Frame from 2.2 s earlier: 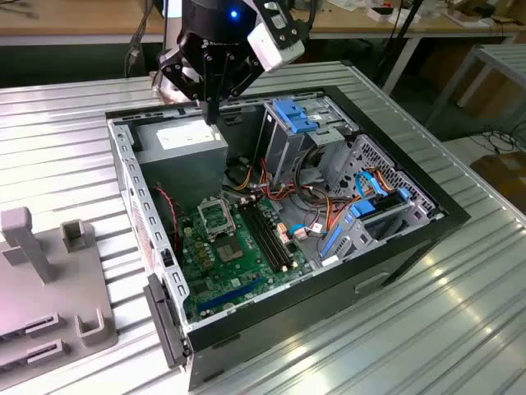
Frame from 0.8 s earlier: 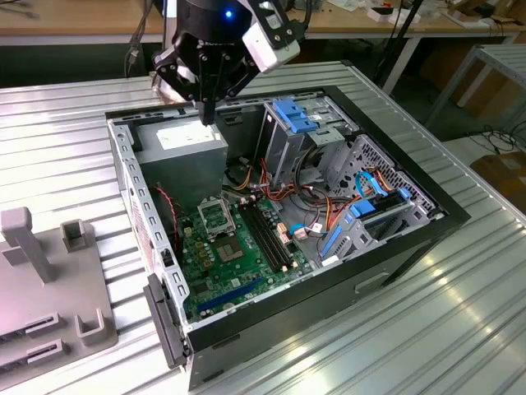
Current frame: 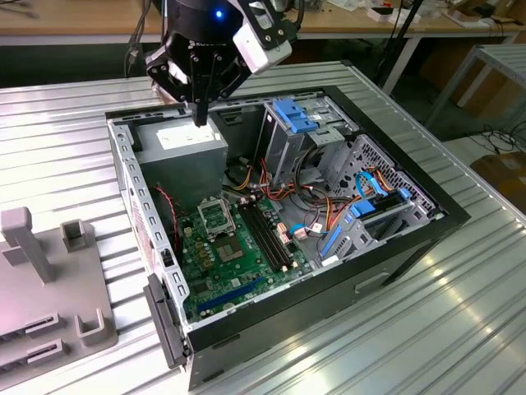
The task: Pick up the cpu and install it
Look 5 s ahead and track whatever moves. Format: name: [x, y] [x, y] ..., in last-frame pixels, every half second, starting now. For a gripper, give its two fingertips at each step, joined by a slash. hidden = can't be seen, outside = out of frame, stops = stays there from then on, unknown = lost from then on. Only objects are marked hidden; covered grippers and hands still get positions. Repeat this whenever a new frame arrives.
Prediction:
gripper: [199, 122]/[199, 122] [196, 123]/[195, 123] [194, 123]/[193, 123] [193, 123]/[192, 123] [192, 123]/[191, 123] [190, 123]/[190, 124] [188, 124]/[188, 124] [185, 124]/[185, 124] [183, 125]/[183, 125] [180, 125]/[180, 125] [179, 125]/[178, 125]

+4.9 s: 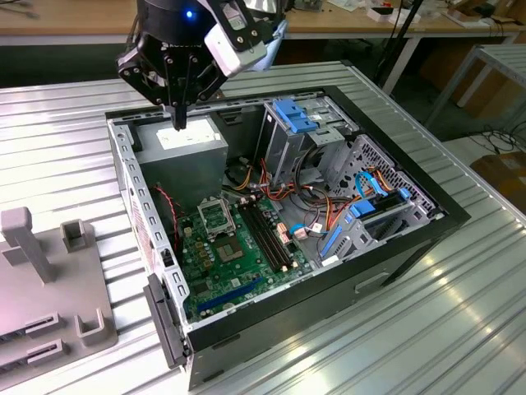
gripper: [179, 125]/[178, 125] [177, 125]/[177, 126] [176, 126]/[175, 126] [174, 126]/[173, 126] [172, 126]/[171, 127] [169, 127]/[169, 127] [166, 127]/[166, 128] [164, 128]/[163, 128] [161, 128]/[161, 128] [158, 129]/[157, 129] [155, 130]/[155, 130]

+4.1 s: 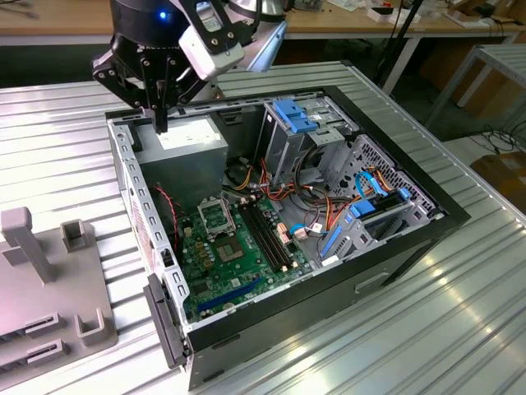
gripper: [160, 129]/[160, 129] [157, 129]/[157, 129] [154, 130]/[154, 130] [152, 130]/[151, 130] [149, 131]/[149, 131] [146, 131]/[146, 131] [143, 132]/[143, 132] [140, 132]/[140, 132] [137, 133]/[136, 133] [134, 133]/[133, 133] [131, 134]/[130, 134]

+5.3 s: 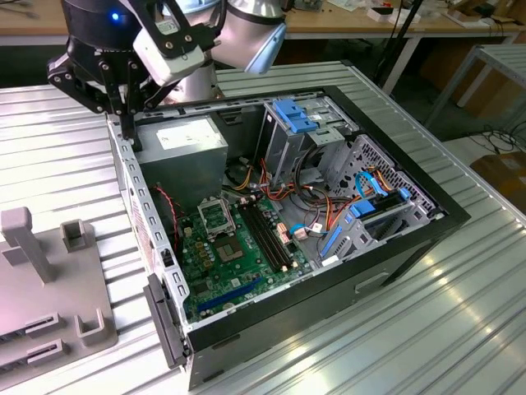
gripper: [128, 134]/[128, 134] [123, 135]/[122, 135] [114, 137]/[114, 137] [108, 138]/[107, 138] [101, 139]/[100, 139] [101, 139]/[100, 139] [99, 139]/[98, 139] [96, 140]/[96, 140] [94, 140]/[94, 140] [91, 140]/[91, 140] [88, 141]/[88, 141]

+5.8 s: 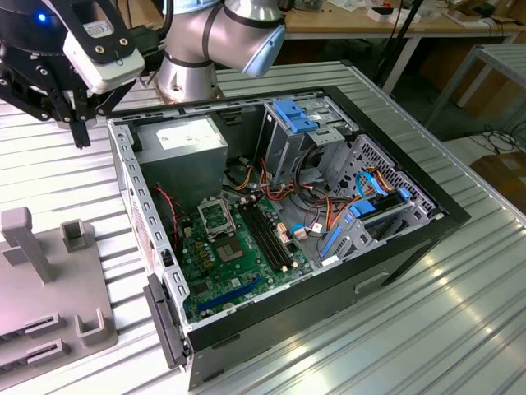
gripper: [83, 142]/[83, 142] [80, 142]/[80, 142] [76, 143]/[75, 143] [72, 144]/[71, 144] [68, 144]/[67, 144] [64, 145]/[64, 145] [61, 145]/[60, 145] [54, 146]/[54, 147] [49, 147]/[49, 147] [43, 148]/[43, 148] [39, 149]/[38, 149]

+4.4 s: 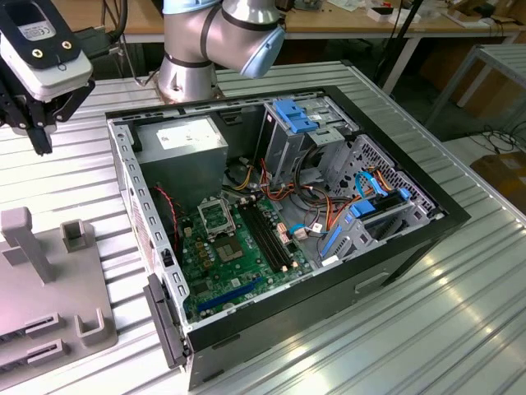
gripper: [44, 148]/[44, 148] [40, 149]/[39, 149] [35, 150]/[34, 150] [30, 151]/[29, 151] [24, 152]/[23, 152] [18, 153]/[17, 153] [8, 155]/[7, 155] outside outside outside outside

